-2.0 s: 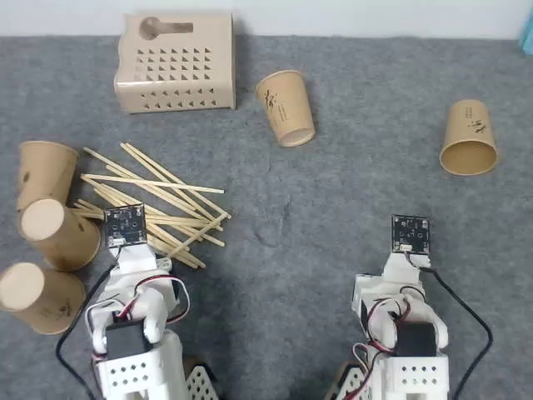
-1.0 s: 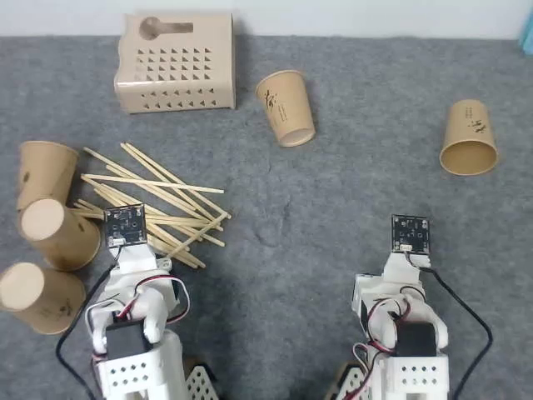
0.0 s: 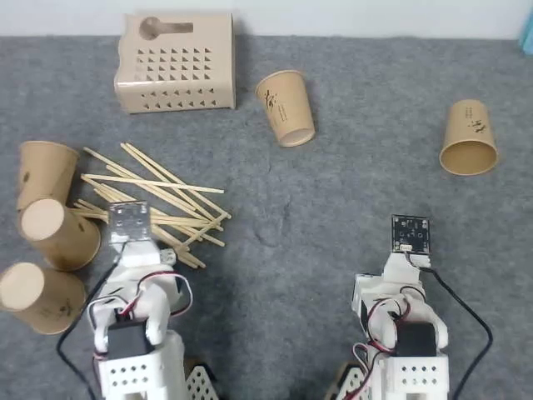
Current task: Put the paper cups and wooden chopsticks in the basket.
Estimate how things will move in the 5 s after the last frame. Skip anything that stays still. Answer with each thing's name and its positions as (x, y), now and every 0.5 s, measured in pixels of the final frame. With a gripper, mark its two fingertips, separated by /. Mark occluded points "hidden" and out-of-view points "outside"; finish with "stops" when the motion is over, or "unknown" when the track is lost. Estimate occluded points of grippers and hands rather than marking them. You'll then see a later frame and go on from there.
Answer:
brown paper cup: (469, 138) (469, 138) (469, 138) (469, 138) (469, 138) (469, 138) (469, 138) (469, 138) (469, 138) (471, 138) (477, 129)
left gripper: (153, 254)/(165, 252) (155, 231)/(169, 228) (155, 210)/(176, 207) (154, 199)/(185, 195) (150, 201)/(182, 194) (150, 202)/(182, 194) (150, 201)/(181, 193) (149, 199)/(181, 192) (149, 198)/(181, 190) (149, 196)/(181, 188) (148, 193)/(180, 185)
right gripper: (371, 279)/(381, 281) (398, 283)/(408, 286) (396, 288)/(406, 288) (395, 286)/(405, 286) (392, 276)/(403, 276) (409, 241)/(419, 241) (429, 213)/(440, 213) (454, 190)/(469, 188) (480, 167)/(498, 163) (475, 160)/(493, 155) (486, 135)/(496, 138)

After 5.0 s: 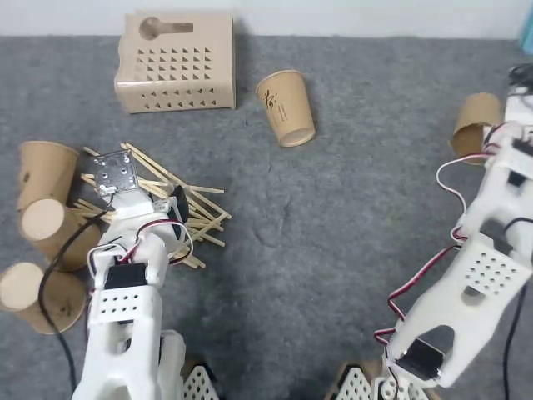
brown paper cup: (477, 129) (477, 152) (520, 224) (522, 243) (524, 263) (525, 267) (525, 267) hidden hidden (525, 267) (525, 267)
left gripper: (148, 193)/(180, 185) (148, 193)/(180, 185) (148, 193)/(180, 185) (149, 194)/(180, 187) (149, 196)/(181, 190) (148, 203)/(180, 198) (141, 206)/(171, 200) (137, 208)/(168, 201) (137, 204)/(168, 197) (137, 200)/(169, 193) (137, 196)/(168, 189)
right gripper: (486, 135)/(496, 138) (498, 158)/(505, 161) outside outside outside outside (496, 281)/(512, 288) (459, 239)/(477, 243) (412, 175)/(431, 177) (364, 110)/(384, 110) (328, 101)/(347, 97)

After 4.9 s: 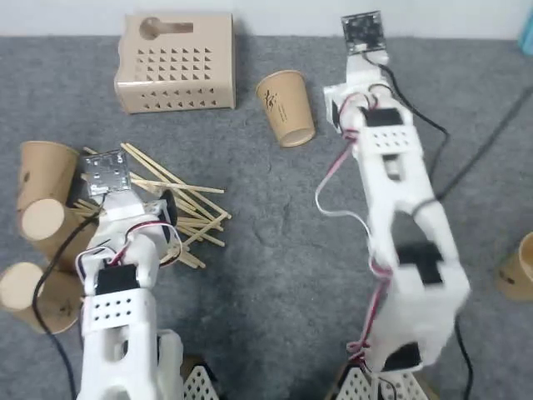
brown paper cup: (286, 108) (286, 108) (281, 109) (278, 109) (278, 109) (280, 109) (280, 109) (278, 114) (271, 123) (269, 128) (271, 131)
right gripper: (332, 101)/(351, 97) (310, 101)/(329, 95) (301, 112)/(319, 104) (294, 107)/(312, 100) (276, 108)/(296, 101) (273, 124)/(293, 117) (268, 115)/(288, 108) (266, 124)/(285, 115) (258, 133)/(278, 123) (262, 127)/(283, 117) (278, 117)/(298, 108)

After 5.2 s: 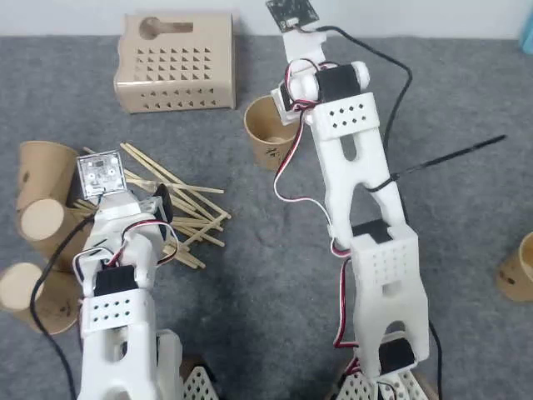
brown paper cup: (272, 132) (277, 132) (320, 130) (423, 138) (458, 173) (464, 184) stops
left gripper: (132, 192)/(162, 184) (132, 192)/(162, 184) (132, 192)/(162, 184) (131, 192)/(162, 184) (130, 192)/(161, 184) (128, 192)/(159, 184) (126, 192)/(157, 184) (125, 193)/(156, 184) (84, 162)/(113, 147) (68, 96)/(92, 81) (78, 83)/(102, 68)
right gripper: (285, 112)/(305, 104) (291, 127)/(307, 121) (341, 126)/(348, 124) (445, 138)/(453, 139) (478, 174)/(491, 176) (450, 197)/(467, 197) (398, 223)/(416, 218) (348, 254)/(366, 245) (359, 241)/(378, 238) stops

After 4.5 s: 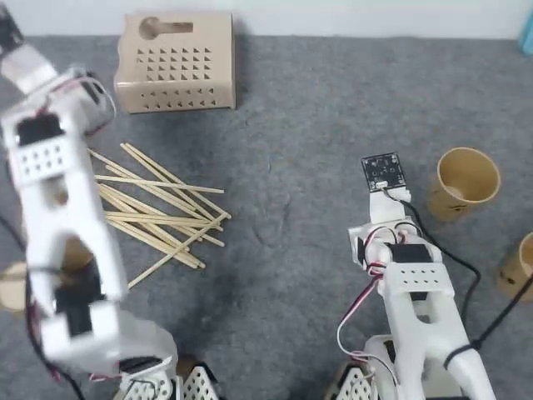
beige perforated basket: (176, 63) (177, 63) (178, 63) (225, 67) (260, 69) (274, 68) stops
left gripper: (68, 96)/(92, 81) (78, 83)/(102, 68) (88, 69)/(113, 56) (151, 83)/(175, 75) (203, 94)/(229, 87) (229, 91)/(258, 87) (222, 76)/(253, 75) (192, 68)/(223, 68) (181, 78)/(211, 78) (177, 90)/(205, 89) (196, 90)/(224, 90)

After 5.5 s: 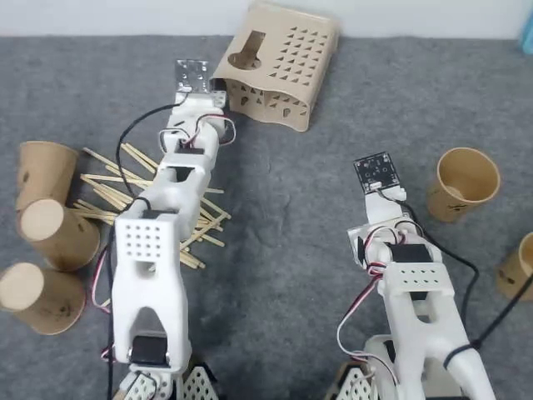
beige perforated basket: (277, 66) (281, 63) (286, 67) (319, 115) (317, 139) (318, 151) stops
left gripper: (192, 78)/(220, 78) (219, 76)/(230, 77) (229, 74)/(239, 73) (249, 84)/(259, 81) (246, 111)/(256, 109) (245, 127)/(268, 123) (221, 130)/(275, 122) (167, 165)/(219, 156) (104, 225)/(127, 216) (133, 248)/(150, 243) (136, 252)/(151, 249)
right gripper: (359, 242)/(378, 237) (359, 241)/(378, 235) (362, 241)/(381, 235) (370, 239)/(390, 236) (391, 237)/(410, 239) (399, 236)/(418, 240) (399, 236)/(418, 240) (402, 232)/(422, 236) (408, 226)/(427, 228) (425, 173)/(447, 175) (377, 102)/(399, 103)

